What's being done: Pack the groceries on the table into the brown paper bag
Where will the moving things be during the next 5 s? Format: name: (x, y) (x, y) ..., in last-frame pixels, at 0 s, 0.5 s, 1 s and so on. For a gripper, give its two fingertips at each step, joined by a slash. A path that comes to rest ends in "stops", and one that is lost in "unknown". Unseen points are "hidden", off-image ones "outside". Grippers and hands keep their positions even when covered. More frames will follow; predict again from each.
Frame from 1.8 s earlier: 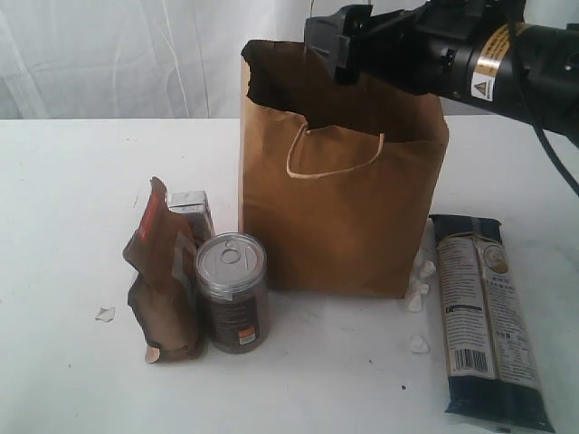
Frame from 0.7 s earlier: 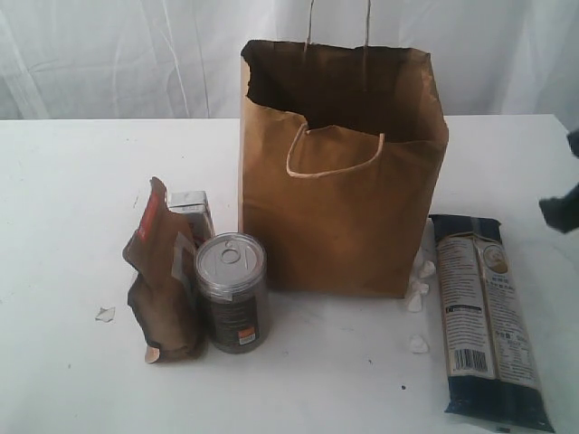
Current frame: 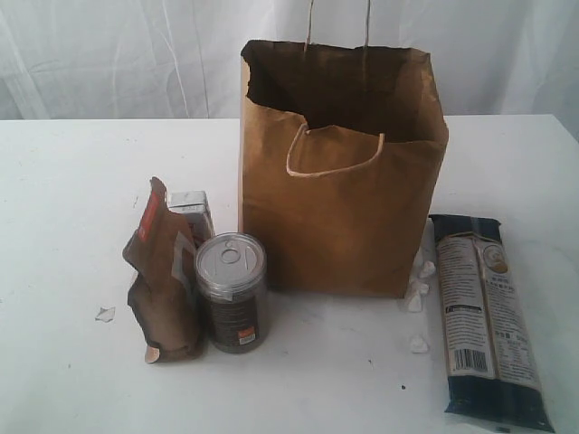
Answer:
robot's left gripper: outside outside outside outside outside (177, 163)/(179, 164) (219, 252)/(221, 255) (205, 232)/(233, 310) (220, 227)/(249, 293) (217, 218)/(248, 284) (223, 237)/(248, 306)

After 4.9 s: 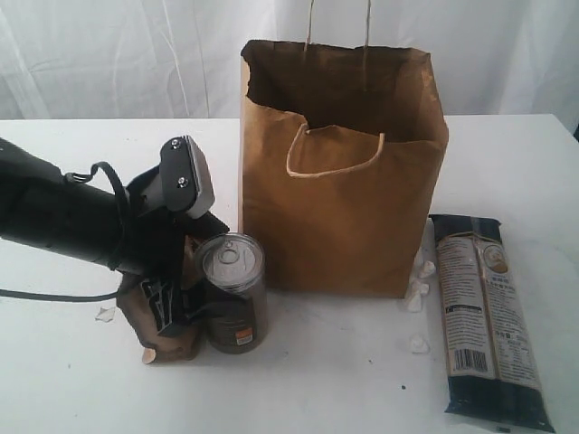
dark can with silver pull-tab lid: (232, 292) (232, 293) (232, 294) (234, 281) (235, 255) (273, 128) (322, 10) (330, 29) (309, 48) (308, 60) (306, 79)
robot's left gripper: (222, 232)/(249, 300) (226, 250)/(251, 316) (228, 251)/(252, 307) (231, 251)/(253, 309) (247, 214)/(264, 287) outside outside outside outside/(342, 34) (303, 1)/(333, 69) (299, 44)/(331, 97)

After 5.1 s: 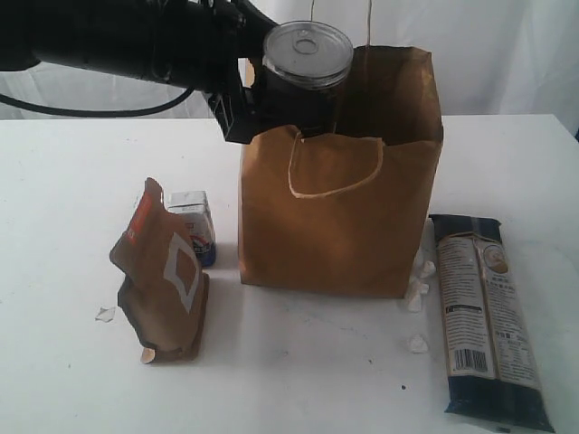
robot's left gripper: (299, 45)/(331, 97) (299, 46)/(331, 97) (300, 48)/(332, 101) (301, 38)/(340, 101) (300, 14)/(338, 86) (235, 33)/(248, 137) (27, 52)/(103, 121) (10, 198)/(108, 225) (51, 280)/(72, 287) (96, 348)/(100, 349) (124, 375)/(128, 375)

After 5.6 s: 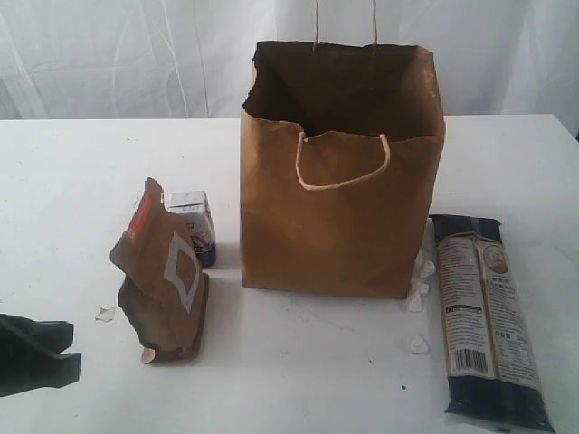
brown pouch with red label: (160, 278) (160, 278) (160, 278) (162, 277) (169, 274) (171, 269) (169, 268) (158, 240) (133, 172) (111, 118) (91, 73)
robot's left gripper: (68, 328)/(71, 328) (23, 306)/(109, 310) (44, 354)/(127, 340) (110, 302)/(192, 314) (148, 254)/(228, 261) (129, 277)/(210, 270) (146, 278)/(193, 274) (145, 272)/(193, 278) (126, 209)/(177, 213) (83, 149)/(141, 155) (50, 118)/(110, 120)

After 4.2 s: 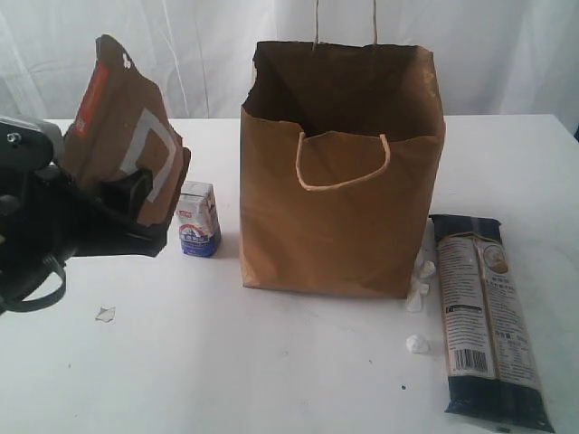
brown pouch with red label: (123, 145) (103, 100) (83, 55) (63, 11) hidden hidden (337, 24) (321, 60) (323, 71) (324, 72) (331, 99)
robot's left gripper: (97, 161)/(153, 166) (77, 144)/(136, 150) outside/(59, 70) outside outside outside outside (283, 62)/(332, 87) (289, 79)/(336, 104) (290, 76)/(340, 103) (291, 68)/(348, 97)

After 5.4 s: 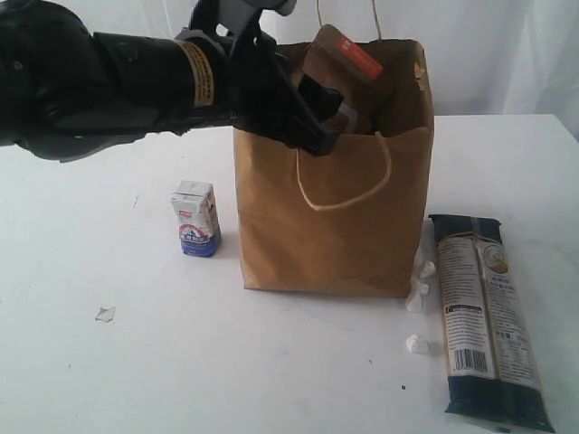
robot's left gripper: (289, 62)/(347, 89) outside outside outside outside outside (34, 254)/(38, 258) outside (19, 239)/(23, 239) (91, 205)/(120, 213) (106, 188)/(155, 202)

